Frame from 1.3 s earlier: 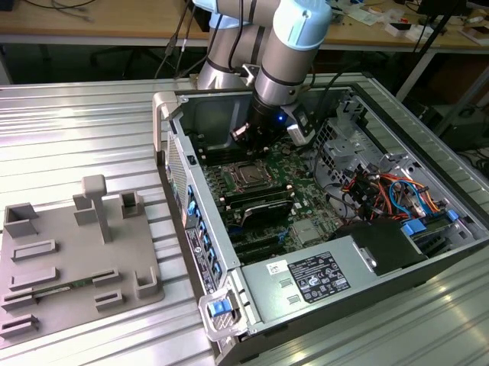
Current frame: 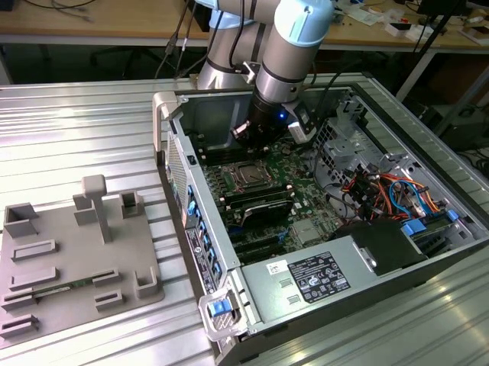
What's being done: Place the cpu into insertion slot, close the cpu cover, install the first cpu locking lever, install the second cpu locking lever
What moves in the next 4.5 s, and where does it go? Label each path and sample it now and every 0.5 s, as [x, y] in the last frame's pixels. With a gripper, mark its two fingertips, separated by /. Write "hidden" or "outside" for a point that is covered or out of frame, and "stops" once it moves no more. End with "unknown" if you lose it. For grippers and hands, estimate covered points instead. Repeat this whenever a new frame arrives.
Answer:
gripper: [254, 152]/[254, 152] [254, 152]/[254, 152] [256, 155]/[256, 155] [257, 156]/[257, 156] [260, 156]/[260, 156] [262, 159]/[262, 159] [265, 160]/[264, 160] [266, 159]/[266, 159] [268, 162]/[268, 162] [272, 164]/[272, 164]

